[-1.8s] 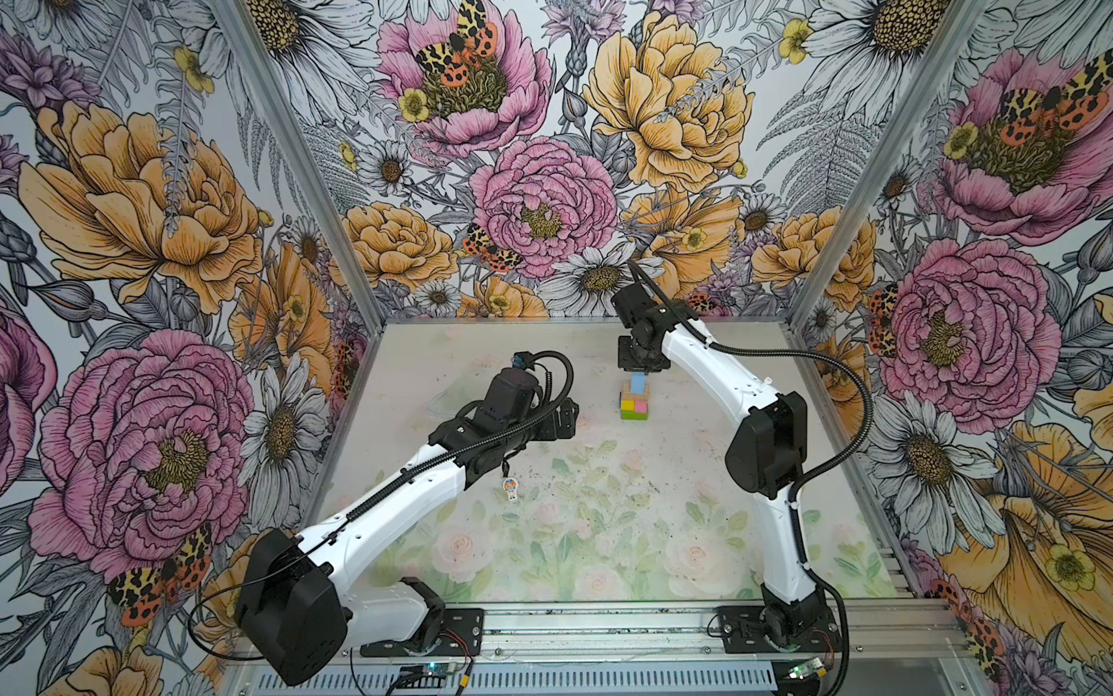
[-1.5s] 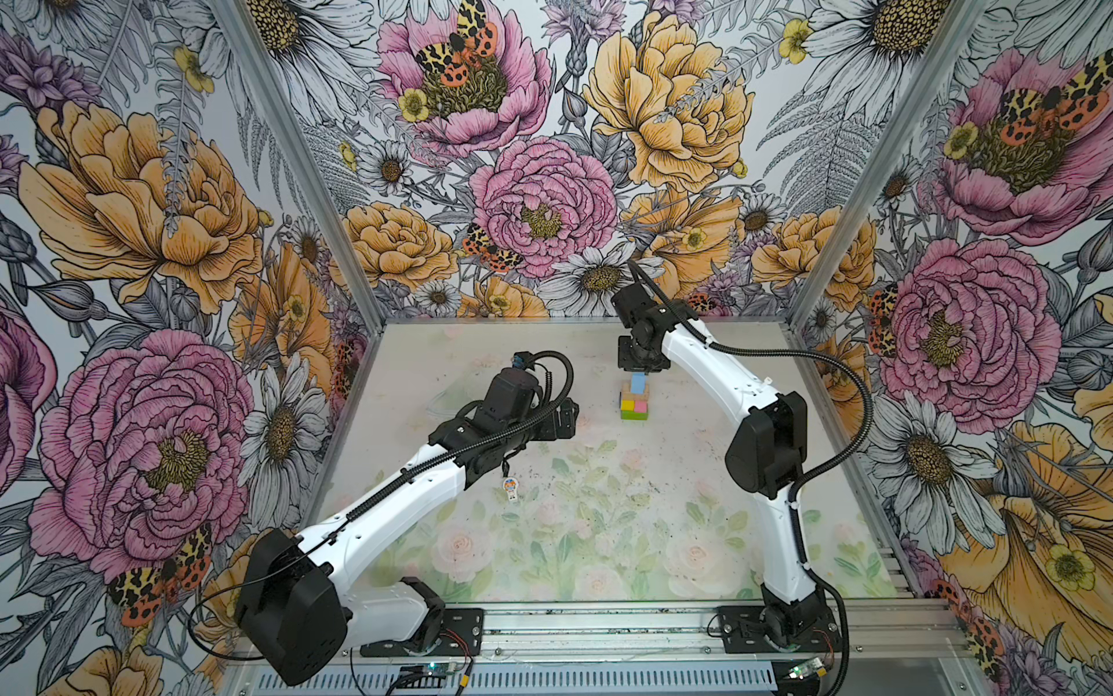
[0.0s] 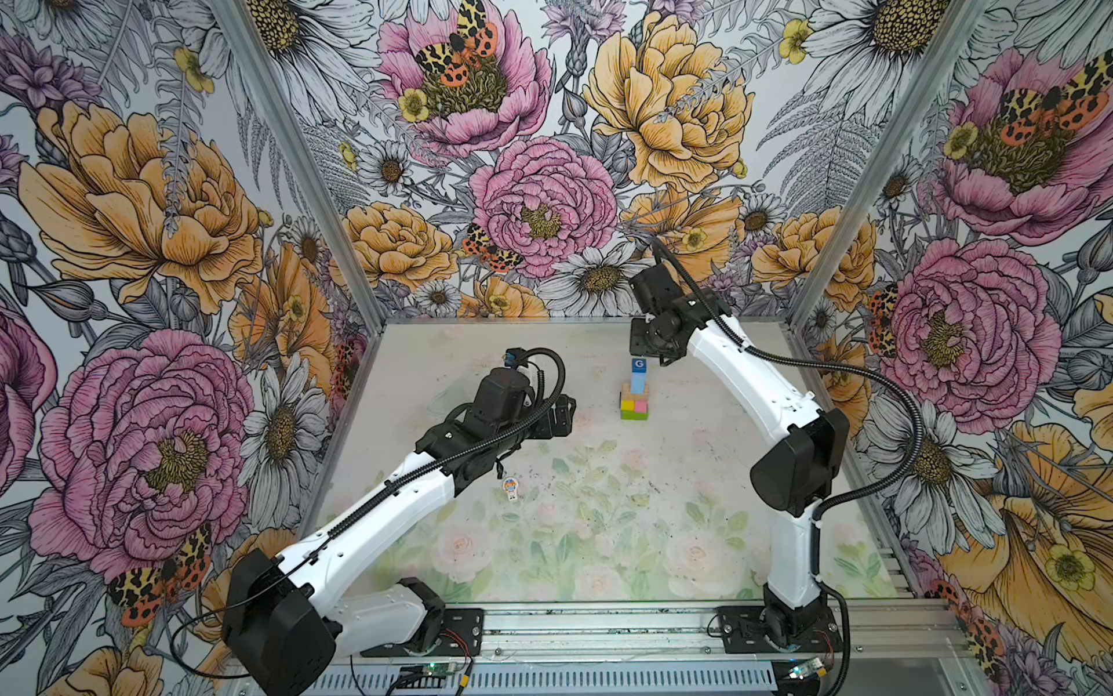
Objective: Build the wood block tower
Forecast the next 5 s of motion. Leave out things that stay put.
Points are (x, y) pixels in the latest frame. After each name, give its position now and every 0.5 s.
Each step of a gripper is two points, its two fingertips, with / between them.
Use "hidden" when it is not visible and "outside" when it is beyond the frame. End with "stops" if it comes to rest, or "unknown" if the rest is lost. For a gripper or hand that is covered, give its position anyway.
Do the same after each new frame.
left gripper: (569, 432)/(572, 398) (559, 465)/(558, 432) (550, 498)/(544, 465) (541, 531)/(530, 498) (530, 517)/(515, 487) (530, 512)/(509, 483) (530, 507)/(513, 486) (546, 500)/(536, 486) (574, 490)/(566, 476) (589, 487)/(572, 466) (557, 506)/(538, 478)
right gripper: (633, 353)/(661, 355) (656, 411)/(672, 403) (679, 469)/(684, 451) (703, 527)/(696, 499) (689, 520)/(683, 492) (684, 515)/(677, 486) (682, 511)/(675, 482) (686, 508)/(679, 479) (694, 508)/(687, 480) (697, 508)/(690, 478) (669, 494)/(664, 464)

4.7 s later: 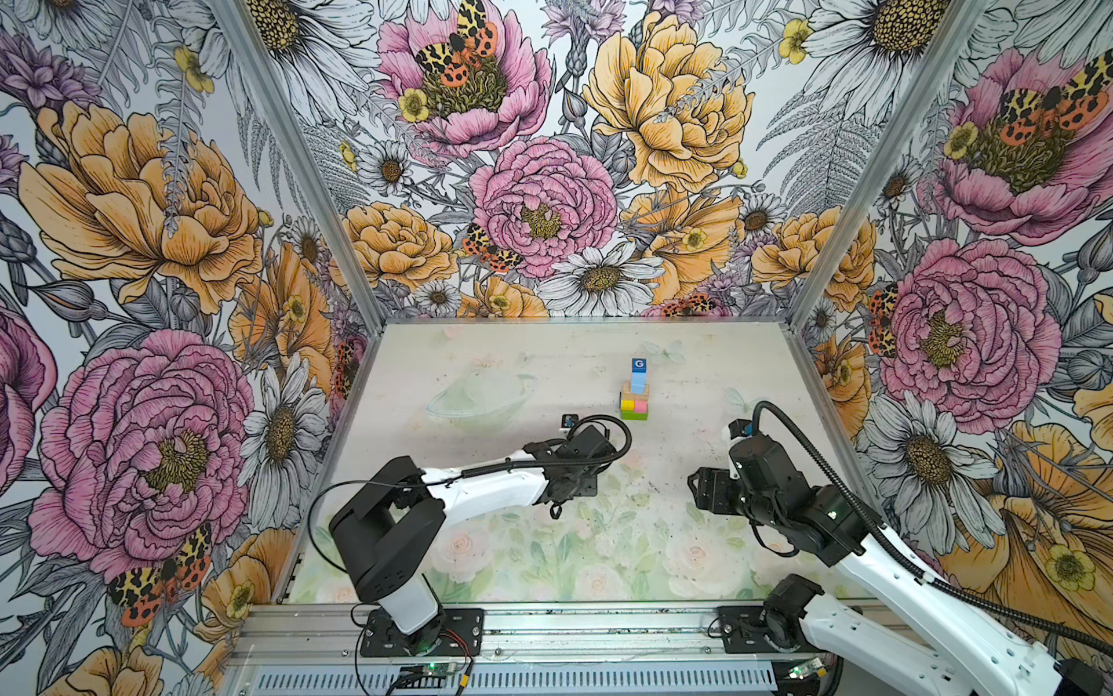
left gripper: (591, 487)/(569, 463) (534, 518)/(518, 488) (511, 531)/(505, 496) (510, 531)/(517, 494) (510, 529)/(517, 493) (510, 529)/(517, 492) (510, 529)/(517, 493) (511, 530)/(518, 494) (511, 530)/(518, 493) (510, 523)/(518, 485) (520, 501)/(527, 464)
right gripper: (697, 506)/(690, 477) (650, 486)/(647, 456) (611, 474)/(610, 444) (577, 466)/(577, 438) (567, 475)/(567, 446) (561, 476)/(562, 449) (561, 476)/(563, 453) (562, 477)/(566, 459) (563, 478)/(569, 465) (568, 472)/(573, 458) (592, 440)/(597, 427)

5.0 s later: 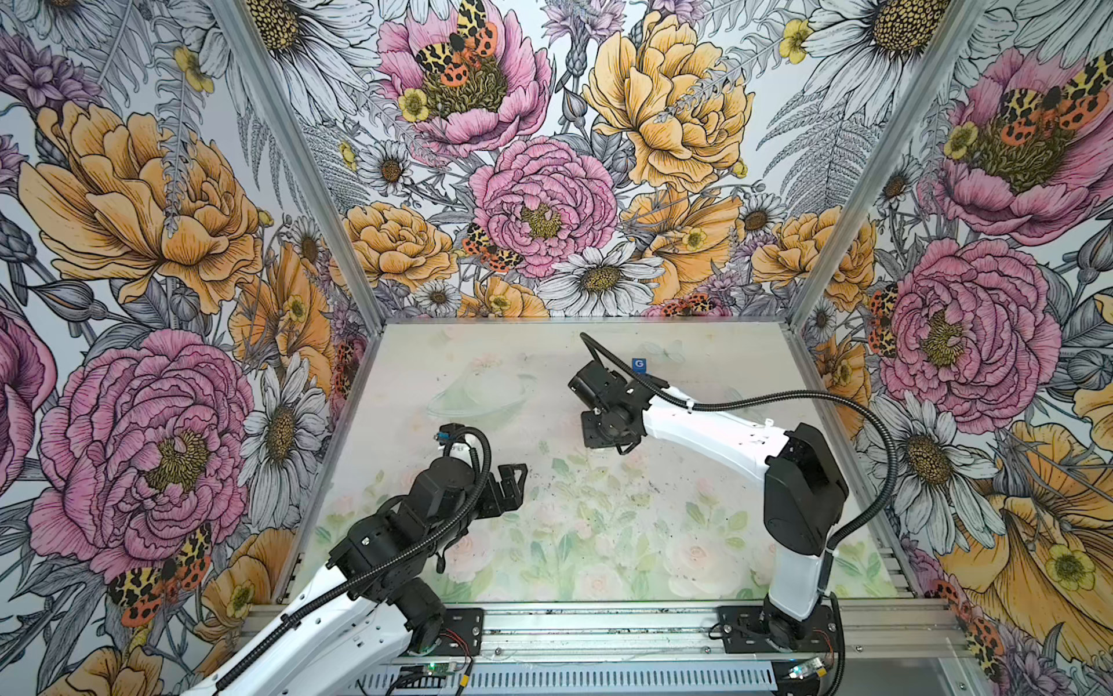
left gripper: (518, 503)/(525, 466) (544, 468)/(551, 435) (563, 435)/(570, 404) (574, 423)/(582, 395) stops
right gripper: (590, 444)/(595, 430) (624, 393)/(631, 383) (633, 362)/(645, 358) stops

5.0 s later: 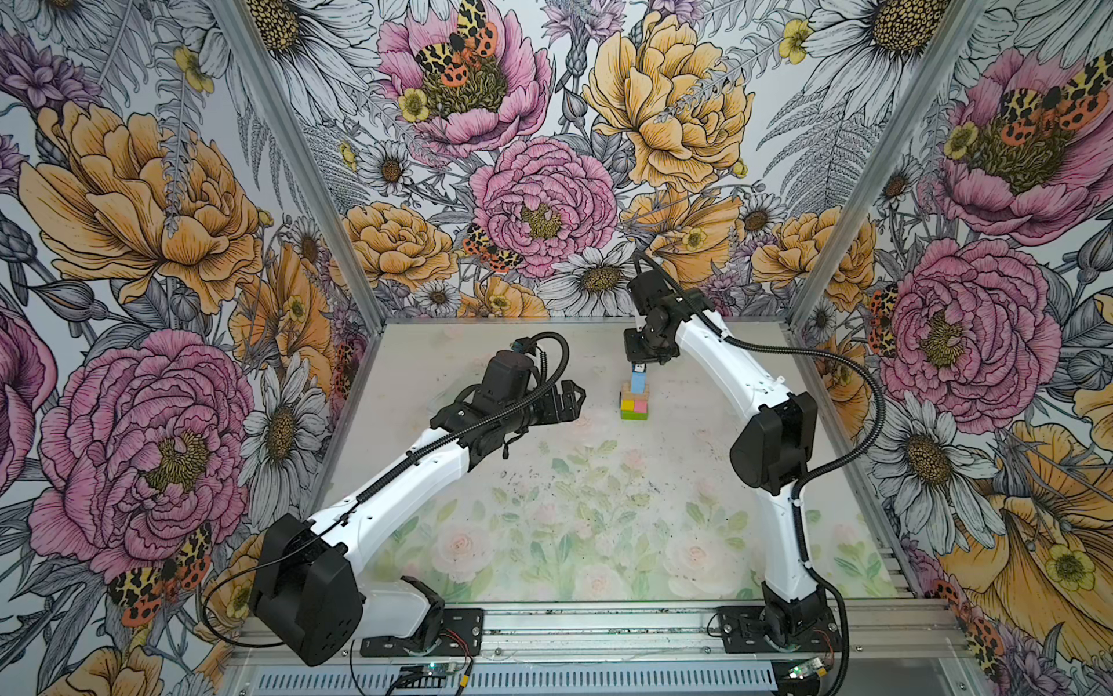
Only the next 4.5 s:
left gripper: (576, 418)/(583, 388) (576, 418)/(583, 388) (576, 418)/(583, 388) (540, 438)/(534, 405) (502, 462)/(469, 427) (463, 432)/(397, 445) (449, 420)/(382, 446) (461, 413)/(397, 434) (461, 398)/(398, 416) (461, 398)/(398, 416)
right gripper: (631, 362)/(643, 360) (631, 362)/(643, 360) (626, 362)/(650, 358) (700, 393)/(716, 374) (761, 427)/(772, 396) (754, 446)/(765, 418) (740, 441)/(751, 414) (731, 430)/(743, 402) (720, 435)/(727, 407) (718, 435)/(725, 407)

